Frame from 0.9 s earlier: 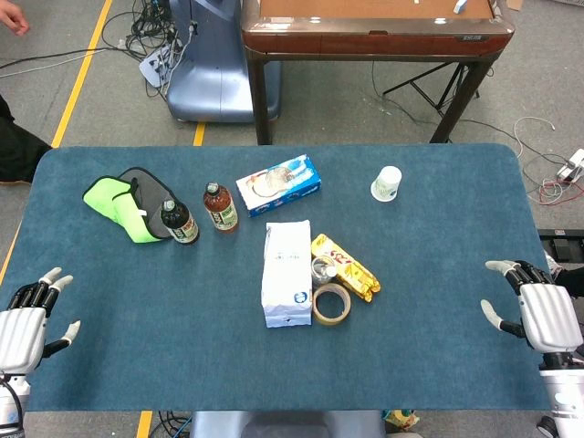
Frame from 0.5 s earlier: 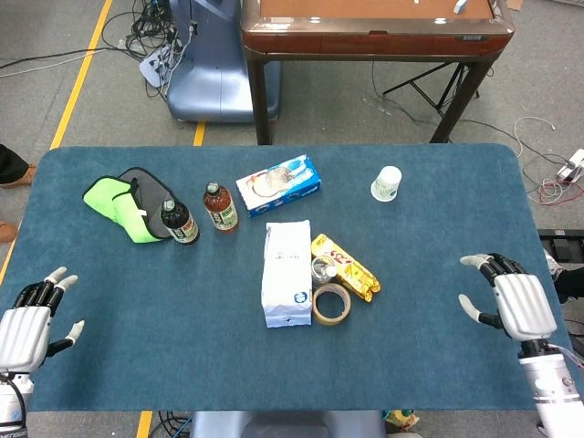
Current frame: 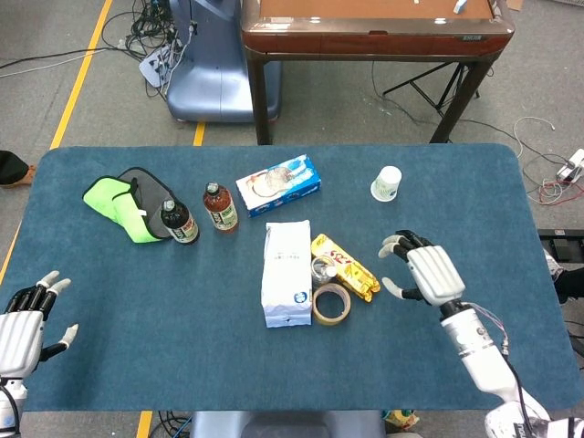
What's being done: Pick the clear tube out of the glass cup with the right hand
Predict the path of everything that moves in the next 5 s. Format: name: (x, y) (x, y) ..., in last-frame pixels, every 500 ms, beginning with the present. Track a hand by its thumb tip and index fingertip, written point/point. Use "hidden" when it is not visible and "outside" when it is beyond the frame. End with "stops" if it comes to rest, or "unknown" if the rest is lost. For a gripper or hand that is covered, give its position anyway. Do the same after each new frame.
clear tube with white cap: (326, 273) (326, 273) (326, 273) (326, 273) (326, 273) (330, 265) (326, 252) (342, 235) (362, 232) (365, 236) (367, 238)
left robot hand: (77, 326)/(70, 281) (68, 330)/(60, 286) (62, 331)/(53, 287) (61, 330)/(52, 287) (61, 331)/(52, 287) (62, 330)/(54, 287) (64, 329)/(56, 286) (68, 329)/(61, 285) (70, 331)/(63, 287) (73, 331)/(66, 287) (76, 330)/(69, 287)
right robot hand: (383, 279)/(380, 255) (336, 278)/(332, 257) (327, 278)/(323, 262) (324, 277)/(321, 264) (324, 276)/(322, 264) (328, 267)/(328, 256) (325, 255)/(323, 242) (340, 239)/(339, 229) (360, 235)/(358, 224) (363, 241)/(361, 228) (364, 241)/(362, 230)

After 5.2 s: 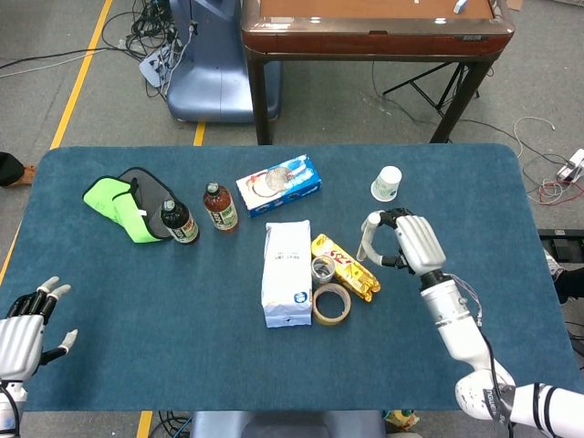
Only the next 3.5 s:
clear tube with white cap: (367, 238) (359, 245) (365, 239) (345, 244) (332, 244) (329, 252) (331, 262) (335, 264)
right robot hand: (364, 240)/(362, 230) (356, 248)/(354, 237) (362, 243)/(360, 231) (341, 246)/(339, 237) (330, 248)/(327, 236) (327, 256)/(326, 243) (328, 263)/(328, 251) (339, 261)/(339, 238)

